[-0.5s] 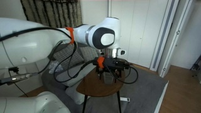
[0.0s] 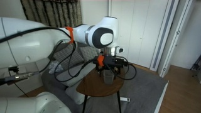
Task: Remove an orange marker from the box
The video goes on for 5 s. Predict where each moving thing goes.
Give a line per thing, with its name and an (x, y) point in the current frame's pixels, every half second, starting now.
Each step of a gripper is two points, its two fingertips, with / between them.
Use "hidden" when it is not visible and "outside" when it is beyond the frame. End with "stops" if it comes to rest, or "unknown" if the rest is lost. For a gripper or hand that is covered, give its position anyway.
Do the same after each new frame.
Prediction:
orange marker: hidden hidden (109, 65) (109, 65) (109, 65) (109, 65) (109, 65) (109, 65) (110, 64) (108, 57) (99, 57)
gripper: (115, 79)/(102, 77) (107, 63)/(97, 64) (109, 60)/(101, 61) (110, 60)/(102, 61) (110, 60)/(102, 61) (111, 61)/(104, 62) (110, 63)/(106, 64) (108, 64)/(107, 64) (109, 61)/(108, 61) (107, 52)/(106, 52) (99, 54)/(98, 54)

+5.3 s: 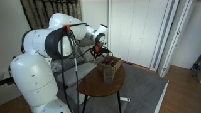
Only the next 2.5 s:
orange marker: (95, 62) (94, 68) (94, 75) (95, 78) stops
gripper: (95, 59)/(94, 59) (95, 67)/(94, 67) (95, 71)/(94, 71) (97, 72)/(93, 71) (99, 66)/(92, 65) (98, 58)/(89, 58)

